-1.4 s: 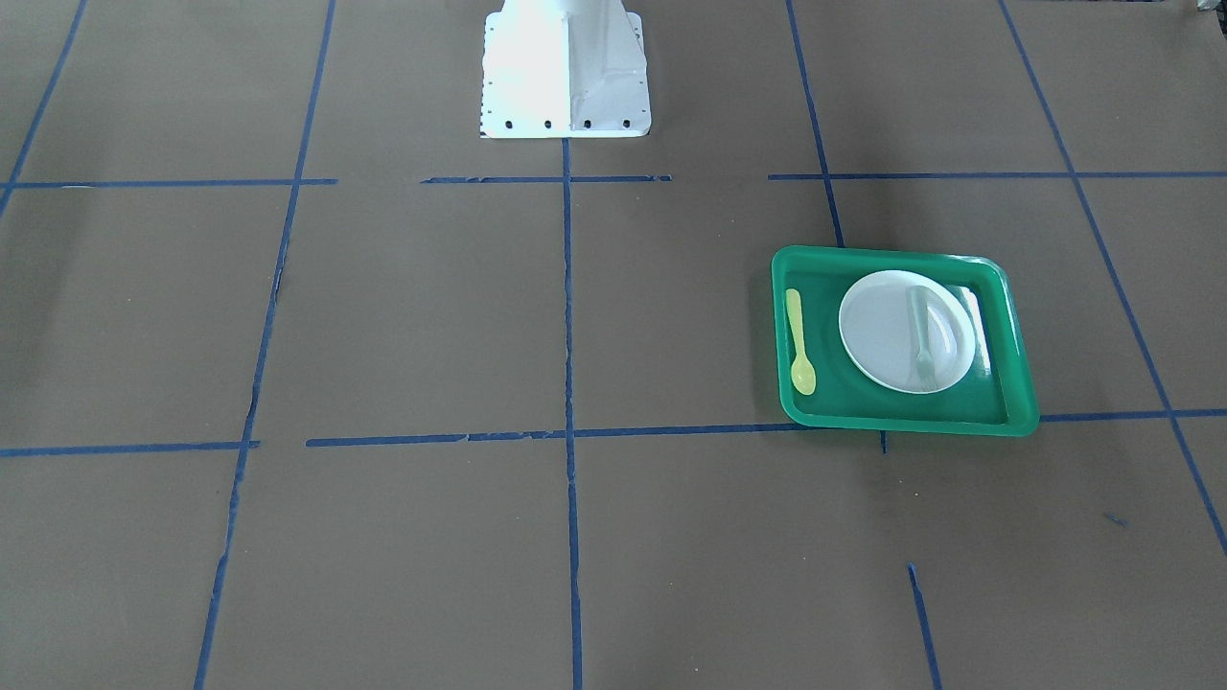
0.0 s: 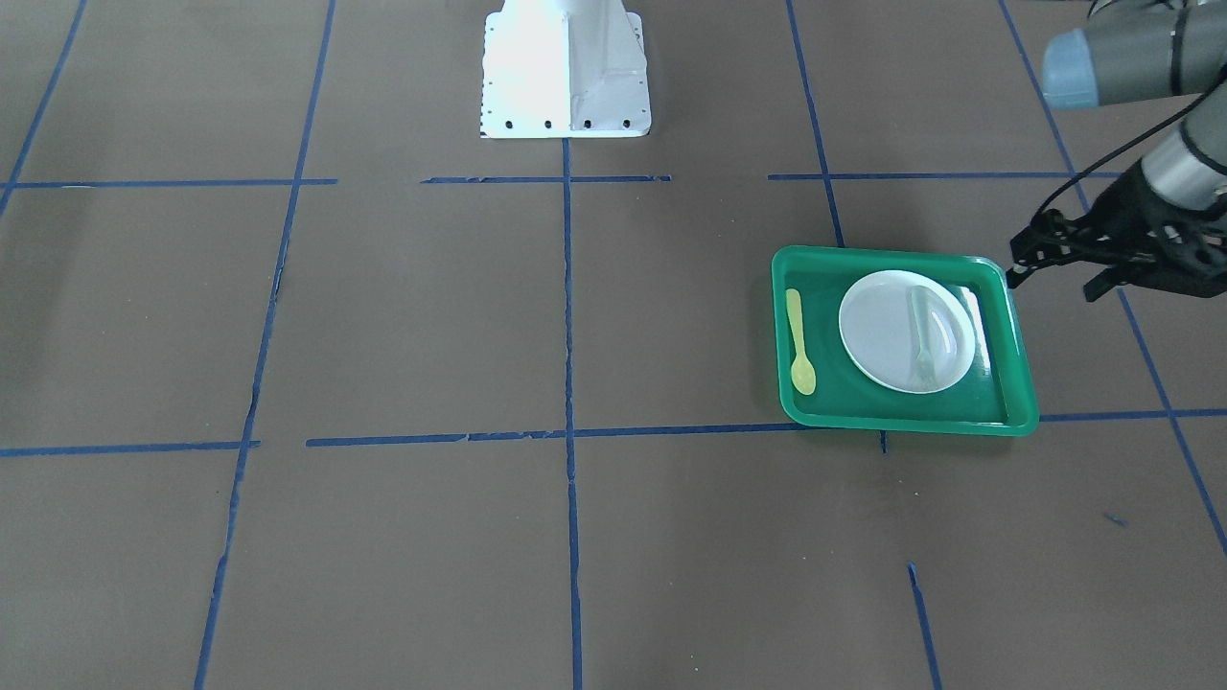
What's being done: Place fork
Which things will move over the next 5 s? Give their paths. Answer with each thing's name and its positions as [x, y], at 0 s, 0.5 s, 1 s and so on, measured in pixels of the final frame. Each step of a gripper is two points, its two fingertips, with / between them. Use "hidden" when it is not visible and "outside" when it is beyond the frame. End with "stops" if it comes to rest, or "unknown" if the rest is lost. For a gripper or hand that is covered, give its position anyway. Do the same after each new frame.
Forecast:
pale green plastic fork: [922, 333] [922, 333] [922, 333] [922, 333] [922, 333] [924, 331] [929, 324] [943, 323] [969, 329] [996, 335] [987, 344]
robot's left gripper: [1085, 298]/[1012, 284] [972, 329]/[905, 321] [954, 338]/[892, 331] [946, 341]/[891, 335] [938, 342]/[892, 338] [924, 342]/[900, 340] [917, 331]/[906, 330] [953, 328]/[942, 327] [987, 339]/[976, 337] [996, 338]/[985, 337] [1028, 340]/[974, 333]

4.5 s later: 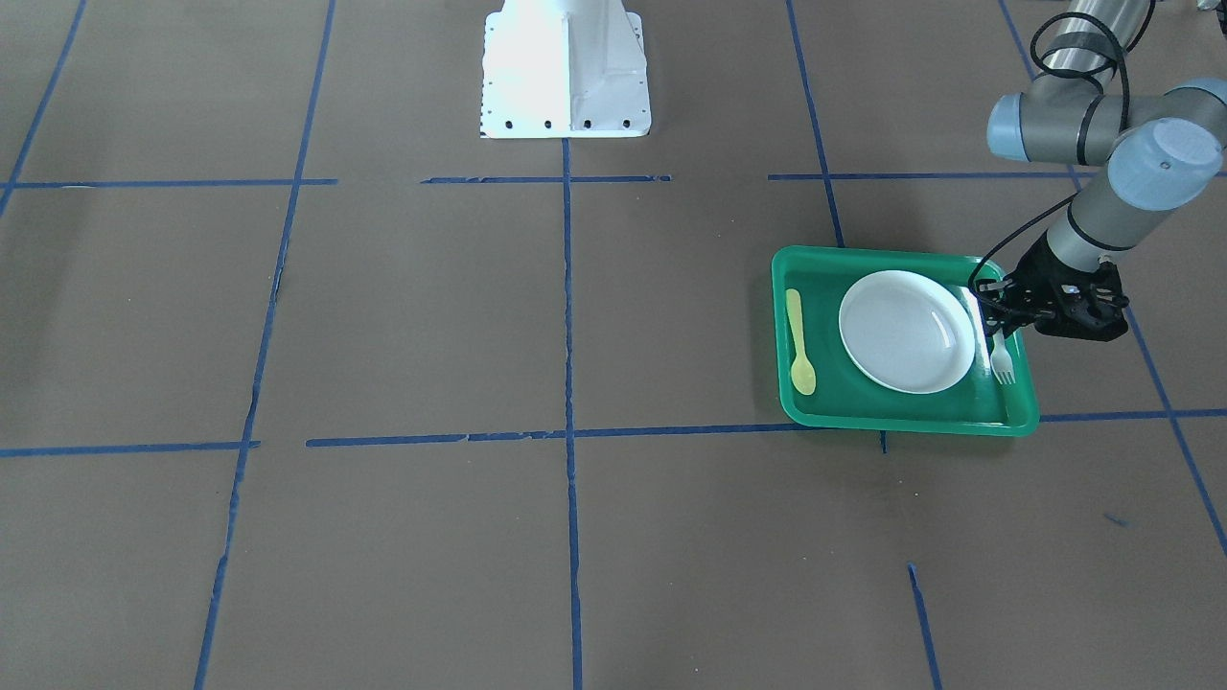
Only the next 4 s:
robot's left gripper: [997, 338]/[985, 337] [1030, 340]/[975, 333] [1116, 340]/[1043, 323] outside/[1214, 290] outside outside stops

